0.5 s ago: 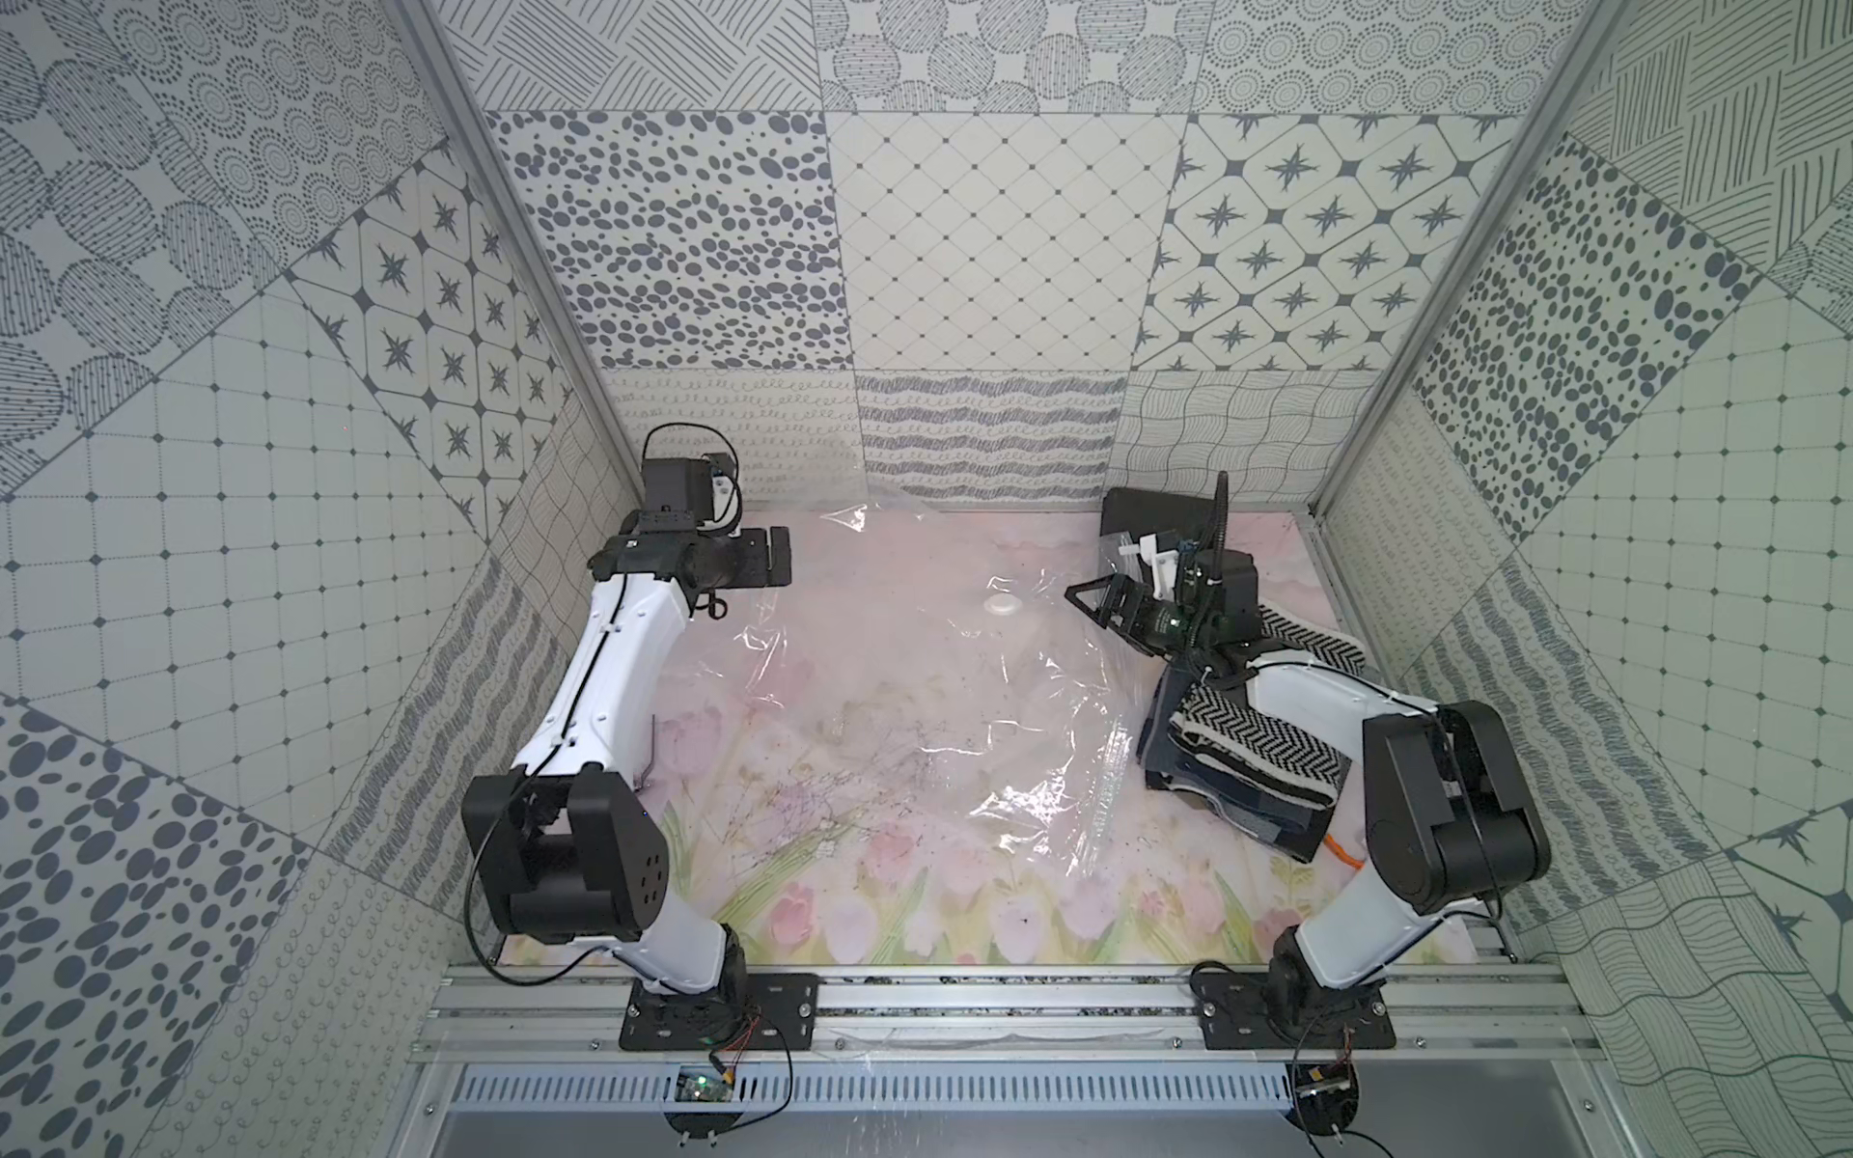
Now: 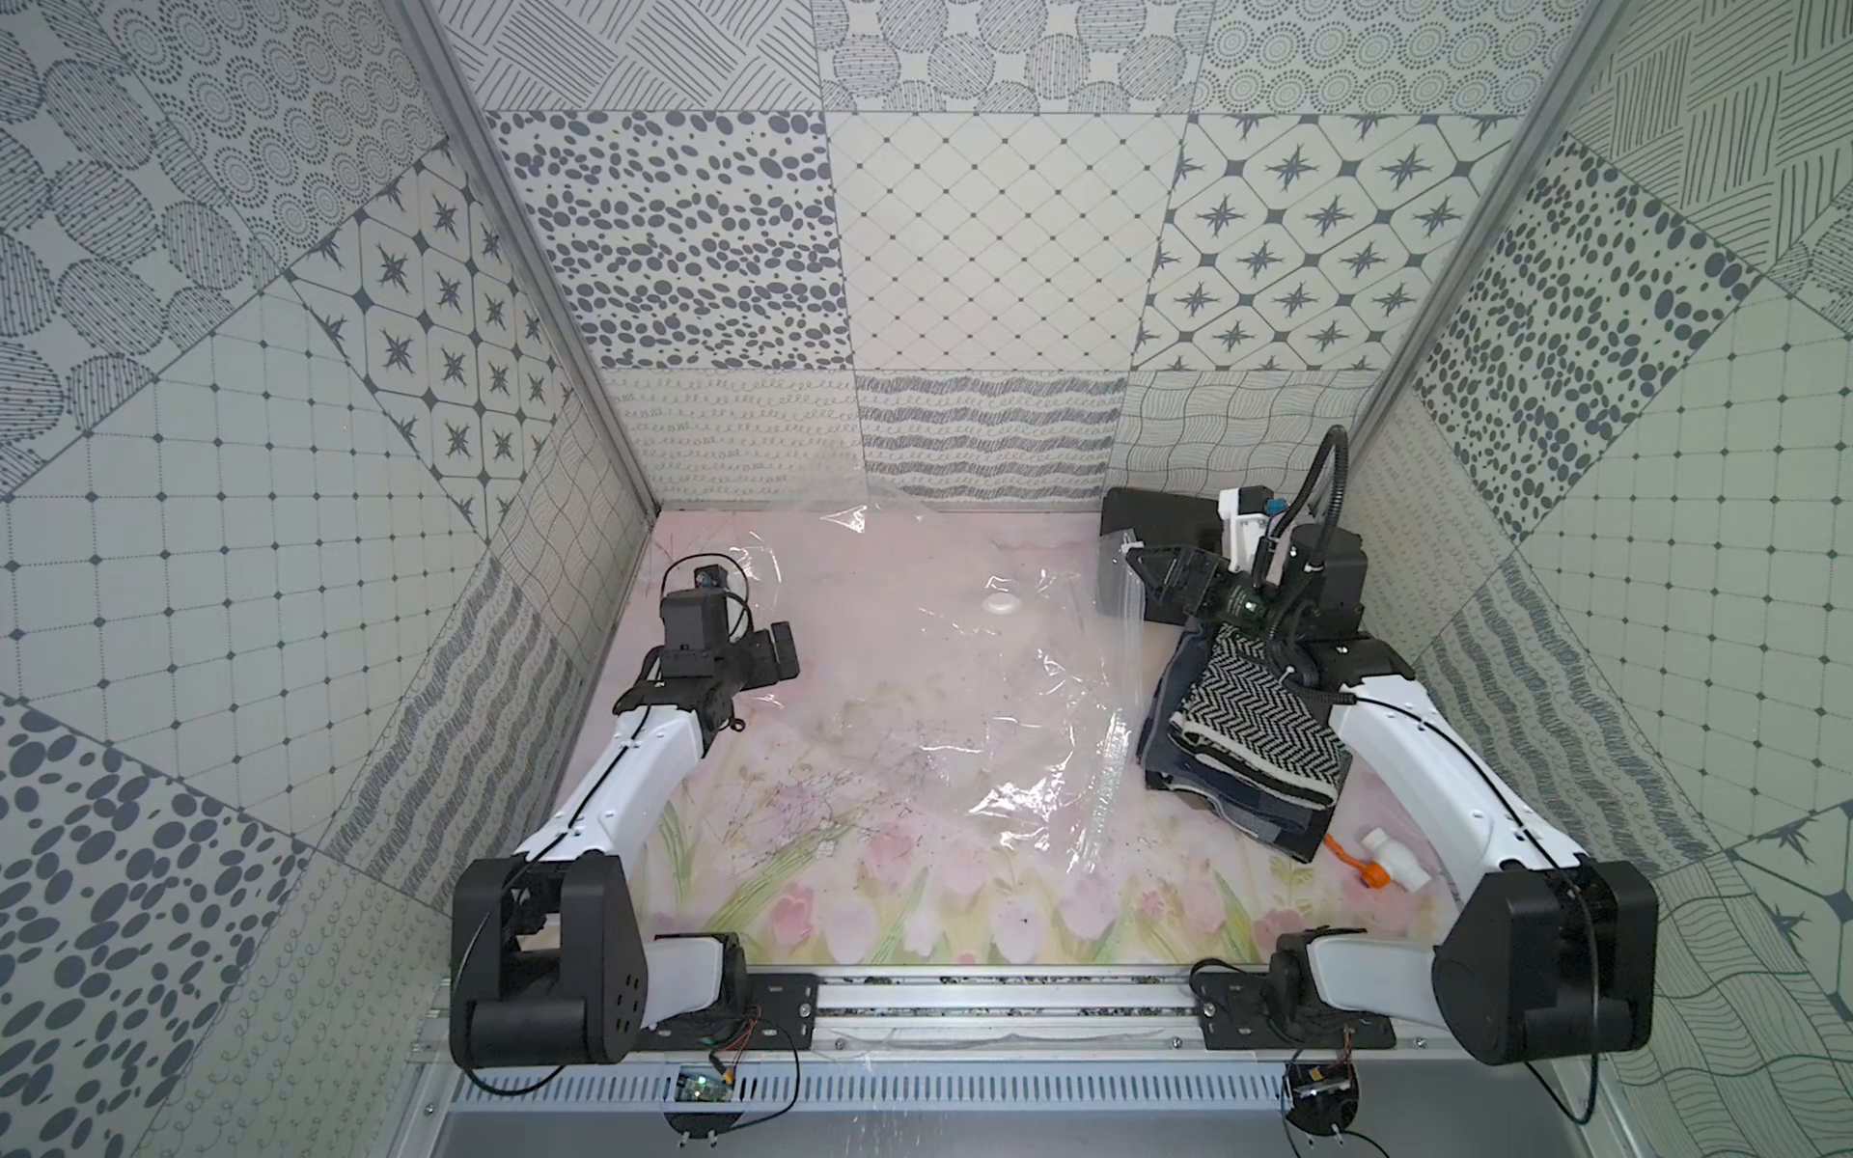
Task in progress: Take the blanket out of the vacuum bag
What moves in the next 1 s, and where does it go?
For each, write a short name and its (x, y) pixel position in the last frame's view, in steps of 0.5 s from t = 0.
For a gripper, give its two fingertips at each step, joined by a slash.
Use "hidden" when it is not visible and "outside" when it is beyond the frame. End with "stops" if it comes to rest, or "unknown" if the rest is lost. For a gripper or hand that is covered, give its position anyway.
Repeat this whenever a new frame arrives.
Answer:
robot's left gripper: (719, 653)/(789, 640) (717, 715)/(784, 700) (731, 687)/(798, 680)
robot's right gripper: (1128, 556)/(1168, 566) (1185, 634)/(1256, 632) (1192, 678)/(1263, 677)

